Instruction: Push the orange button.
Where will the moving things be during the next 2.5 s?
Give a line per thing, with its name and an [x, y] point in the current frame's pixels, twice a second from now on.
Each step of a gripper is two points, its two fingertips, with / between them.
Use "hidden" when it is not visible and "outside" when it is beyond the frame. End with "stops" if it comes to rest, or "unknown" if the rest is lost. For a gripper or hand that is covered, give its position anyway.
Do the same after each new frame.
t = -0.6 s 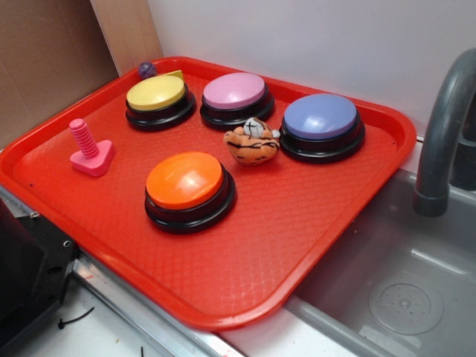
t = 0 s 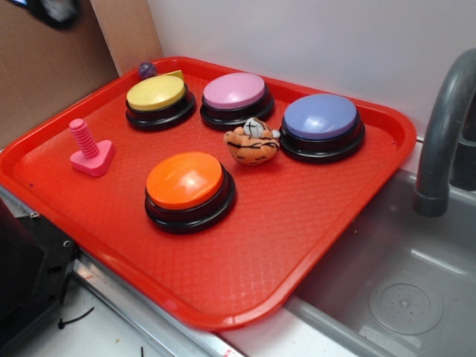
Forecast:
robot's right gripper: [40, 14]/[71, 29] [152, 113]/[167, 147] [185, 158]/[198, 192] [203, 159]/[216, 194] [174, 97]/[187, 130] [148, 63]/[162, 93]

